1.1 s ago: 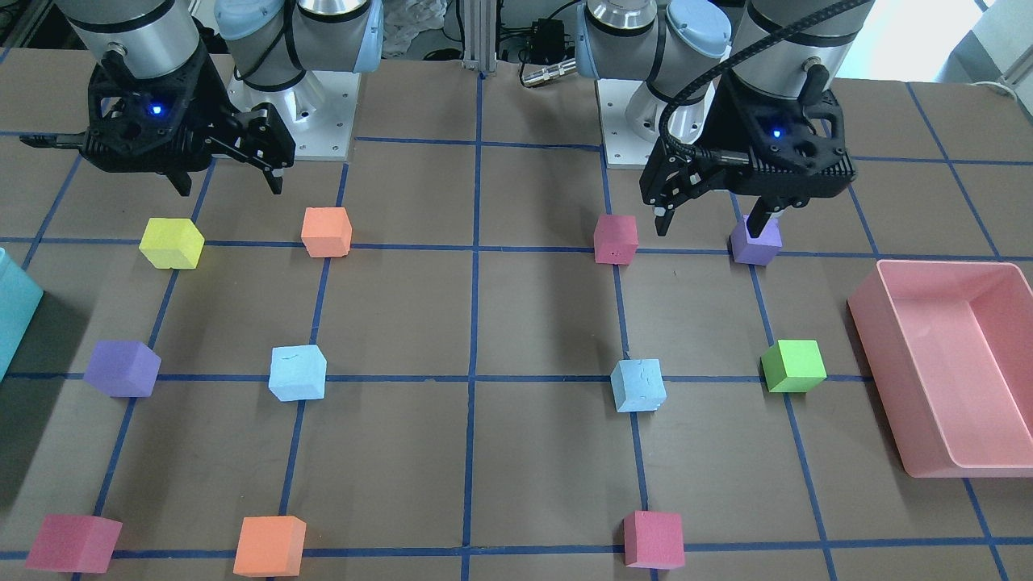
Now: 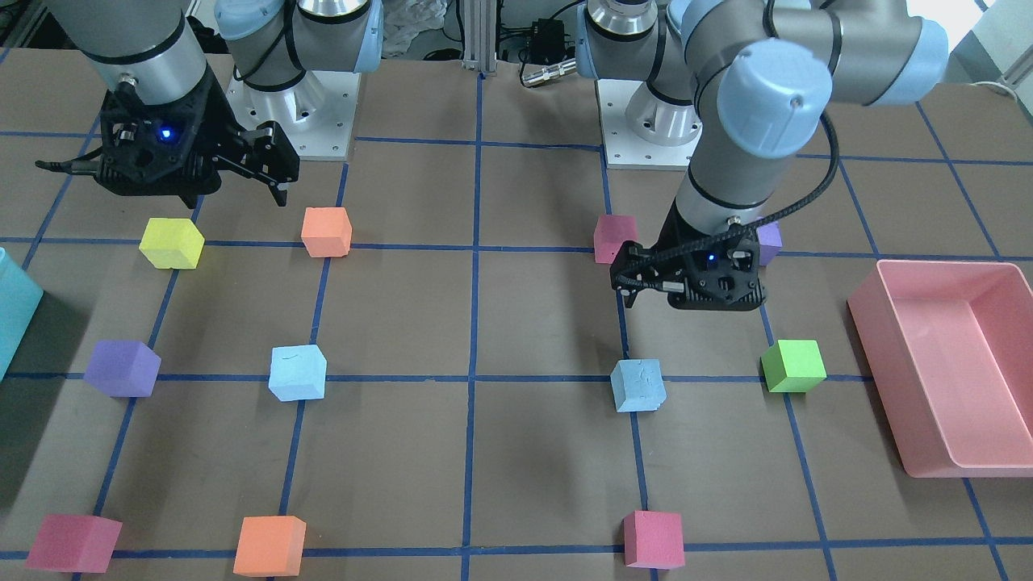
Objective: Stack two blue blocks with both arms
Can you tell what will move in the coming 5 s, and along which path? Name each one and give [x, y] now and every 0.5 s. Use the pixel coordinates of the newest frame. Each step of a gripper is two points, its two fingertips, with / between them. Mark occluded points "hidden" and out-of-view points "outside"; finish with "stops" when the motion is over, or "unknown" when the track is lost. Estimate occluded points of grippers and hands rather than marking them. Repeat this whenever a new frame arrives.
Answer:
light blue block: [297, 373] [297, 373] [297, 373] [297, 373] [300, 377] [330, 369] [396, 346] [462, 323] [471, 313] stops
light blue block: [638, 384] [638, 384] [638, 384] [638, 384] [640, 385] [643, 385] [648, 385] [653, 384] [647, 365] [628, 344] [609, 323]
robot's left gripper: [699, 303]/[630, 302] [678, 343]/[616, 343] [668, 371]/[609, 370] [666, 384]/[608, 384] [669, 389]/[612, 389] [661, 393]/[619, 393] [663, 395]/[632, 395] [674, 392]/[643, 392] [672, 372]/[641, 372] [670, 352]/[637, 351] [631, 327]/[597, 326]
robot's right gripper: [282, 204]/[201, 206] [296, 293]/[222, 297] [315, 364]/[248, 372] [329, 361]/[267, 371] [320, 370]/[278, 379] [347, 369]/[309, 373] [450, 334]/[414, 334] [484, 316]/[452, 316] [486, 308]/[455, 308] [494, 307]/[447, 307] [474, 304]/[413, 302]

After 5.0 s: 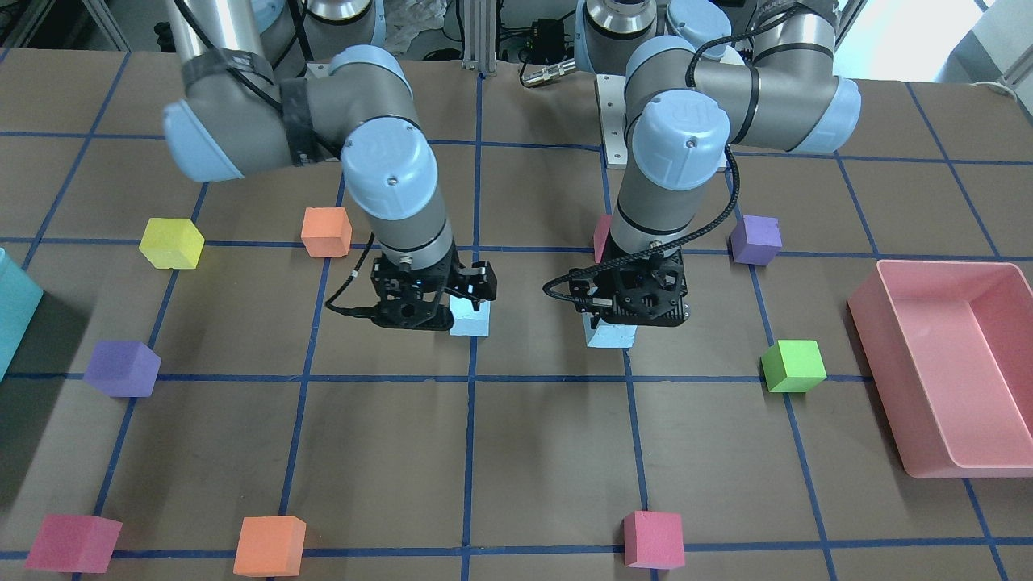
light blue block: [609, 323] [544, 307] [512, 300] [486, 295] [468, 291] stops
robot's left gripper: [631, 327]/[597, 326] [567, 309]/[535, 310] [495, 294]/[463, 295] [481, 290]/[450, 291] [486, 298]/[455, 299] [487, 301]/[456, 302] [487, 302]/[456, 303] [490, 299]/[444, 302] [497, 286]/[434, 287] [615, 270]/[544, 264] [719, 239]/[641, 232]
robot's right gripper: [474, 304]/[413, 302] [339, 304]/[266, 302] [245, 288]/[162, 279] [256, 264]/[174, 256] [274, 227]/[192, 222] [280, 218]/[197, 214] stops

